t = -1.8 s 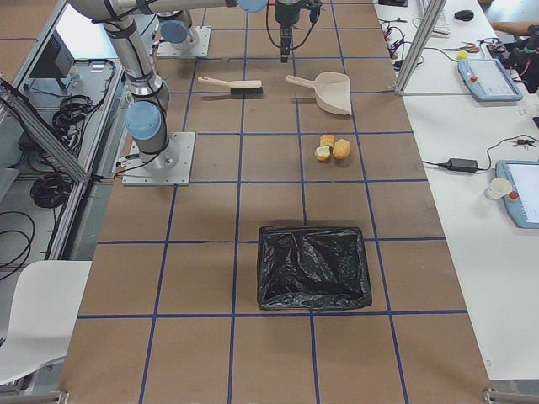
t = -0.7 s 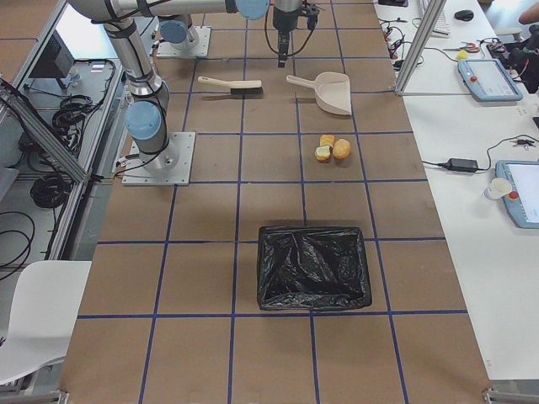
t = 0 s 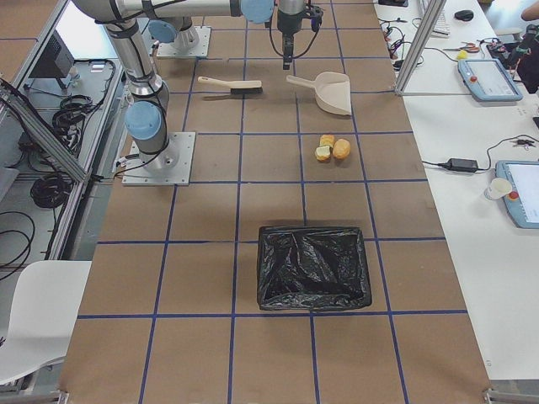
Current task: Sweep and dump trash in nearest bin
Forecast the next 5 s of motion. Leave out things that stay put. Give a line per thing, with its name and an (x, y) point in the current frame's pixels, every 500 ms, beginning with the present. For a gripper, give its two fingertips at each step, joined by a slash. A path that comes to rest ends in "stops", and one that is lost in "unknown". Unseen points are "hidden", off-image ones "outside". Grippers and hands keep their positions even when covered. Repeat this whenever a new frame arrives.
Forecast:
cream hand brush with black bristles: (234, 85) (234, 85) (234, 85) (234, 85) (234, 85) (234, 85) (234, 85) (234, 85) (234, 85) (236, 83) (243, 72)
robot's left gripper: (267, 19)/(268, 28) (251, 46)/(251, 56) (239, 57)/(239, 68) (233, 63)/(233, 75) (230, 73)/(229, 86) (223, 77)/(221, 89) (218, 76)/(215, 89) (216, 77)/(214, 89) (216, 78)/(214, 89) (216, 82)/(215, 88) (217, 81)/(216, 84)

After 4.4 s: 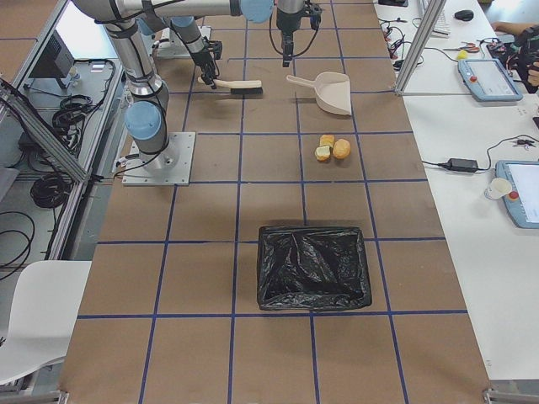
cream hand brush with black bristles: (234, 85) (241, 74) (249, 64) (256, 53) (281, 32) (290, 24) (293, 21) (294, 21) (294, 21) (295, 23) (304, 46)
beige dustpan: (328, 91) (328, 91) (328, 91) (328, 91) (328, 91) (328, 91) (328, 91) (328, 89) (331, 88) (340, 88) (340, 115)
robot's left gripper: (216, 81)/(215, 89) (217, 82)/(216, 85) (219, 73)/(218, 76) (233, 49)/(232, 53) (262, 29)/(261, 32) (275, 15)/(276, 17) (276, 13)/(276, 16) (276, 14)/(276, 16) (277, 14)/(277, 17) (277, 15)/(277, 18) (279, 30)/(279, 32)
robot's right gripper: (284, 49)/(286, 66) (284, 48)/(285, 66) (286, 49)/(287, 66) (297, 63)/(299, 80) (299, 73)/(300, 89) (299, 74)/(301, 88) (299, 74)/(301, 88) (299, 78)/(300, 88) (300, 82)/(301, 86) (308, 82)/(310, 87) (310, 105)/(315, 110)

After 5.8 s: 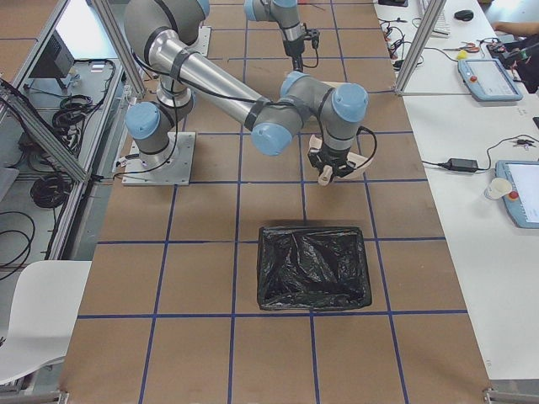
cream hand brush with black bristles: (321, 84) (326, 109) (328, 125) (328, 135) (328, 146) (330, 131) (333, 109) (331, 85) (311, 58) (288, 53) (263, 54)
beige dustpan: (339, 159) (336, 176) (335, 181) (335, 178) (336, 175) (336, 174) (336, 173) (336, 173) (338, 175) (326, 206) (311, 245)
oval orange bread roll: hidden hidden hidden hidden (339, 172) (339, 171) (339, 170) (341, 169) (347, 168) (336, 202) (320, 246)
small yellow bread chunk: hidden hidden hidden hidden hidden hidden hidden hidden (321, 162) (308, 192) (292, 229)
small yellow bread chunk: hidden hidden hidden hidden hidden hidden hidden hidden (326, 155) (314, 185) (299, 222)
robot's left gripper: (303, 81)/(303, 85) (307, 106)/(307, 110) (308, 120)/(308, 124) (303, 130)/(303, 134) (300, 140)/(300, 144) (302, 137)/(302, 141) (305, 118)/(304, 122) (314, 72)/(314, 76) (295, 46)/(294, 50) (265, 40)/(265, 44) (238, 43)/(238, 46)
robot's right gripper: (323, 176)/(332, 180) (340, 199)/(349, 198) (343, 205)/(352, 204) (343, 201)/(352, 201) (340, 199)/(349, 198) (339, 198)/(348, 198) (339, 198)/(348, 198) (340, 194)/(349, 194) (325, 200)/(335, 202) (289, 242)/(299, 249) (269, 275)/(278, 283)

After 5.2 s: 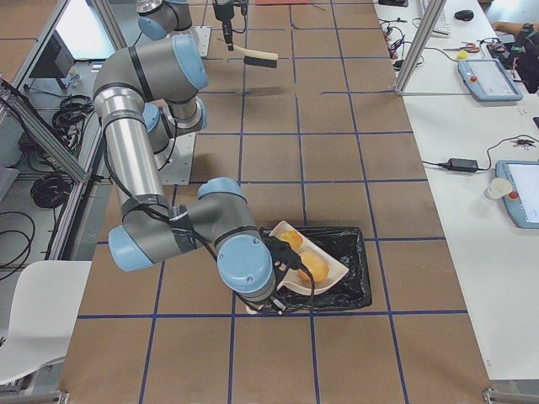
cream hand brush with black bristles: (252, 55) (250, 61) (251, 67) (252, 73) (250, 74) (247, 75) (241, 77) (237, 78) (236, 80) stops
beige dustpan: (304, 263) (300, 278) (305, 276) (311, 269) (310, 250) (314, 220) (325, 179) (335, 143) (340, 125) (346, 107) (346, 93)
oval orange bread roll: (313, 267) (315, 271) hidden hidden hidden (323, 252) stops
small yellow bread chunk: (285, 247) hidden hidden (295, 257) stops
robot's left gripper: (232, 47)/(232, 50) (230, 56)/(230, 59) (232, 61)/(232, 64) (234, 69)/(234, 72) (234, 70)/(233, 73) (228, 72)/(228, 75) (222, 74)/(221, 77) (220, 74)/(220, 77) (218, 76)/(218, 78) stops
robot's right gripper: (261, 293)/(271, 301) (265, 304)/(276, 312) (286, 293)/(298, 299) (303, 279)/(315, 285) (305, 272)/(317, 277) (294, 217)/(307, 221) (289, 170)/(298, 176) (307, 137)/(313, 143) (316, 115)/(321, 121) (318, 93)/(320, 99) (319, 80)/(320, 85)

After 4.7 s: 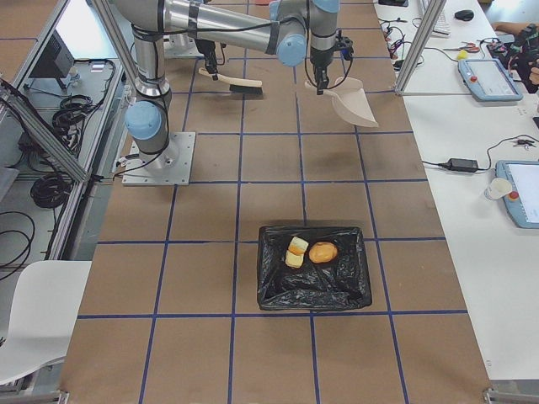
beige dustpan: (348, 101) (345, 88) (342, 76) (338, 71) (333, 74) (329, 77) (327, 81) stops
robot's left gripper: (217, 76)/(216, 79) (217, 76)/(216, 79) (219, 75)/(218, 78) (218, 76)/(217, 79) (218, 76)/(217, 79) (218, 77)/(217, 81) (219, 76)/(217, 82) (219, 70)/(216, 81) (226, 54)/(220, 67) (233, 27)/(224, 40) (243, 3)/(235, 15)
robot's right gripper: (318, 88)/(320, 94) (319, 77)/(320, 82) (313, 67)/(314, 72) (309, 59)/(310, 64) (306, 63)/(307, 68) (303, 67)/(304, 71) (302, 70)/(303, 75) (301, 72)/(302, 77) (300, 75)/(301, 79) (300, 73)/(302, 83) (306, 63)/(309, 76)

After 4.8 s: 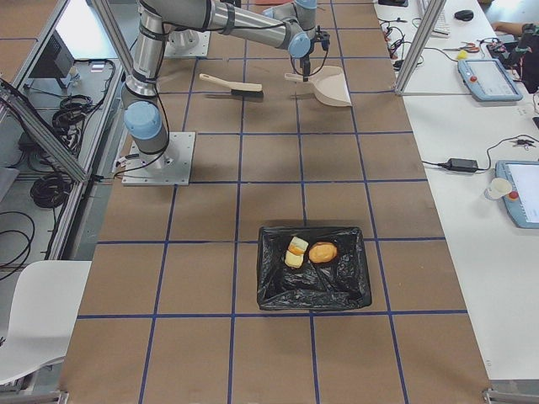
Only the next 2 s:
robot's left gripper: (239, 12)/(230, 24) outside/(244, 3) outside outside outside
robot's right gripper: (302, 68)/(305, 81) (307, 54)/(309, 68) (293, 43)/(295, 58) (282, 47)/(283, 63) (281, 48)/(282, 65)

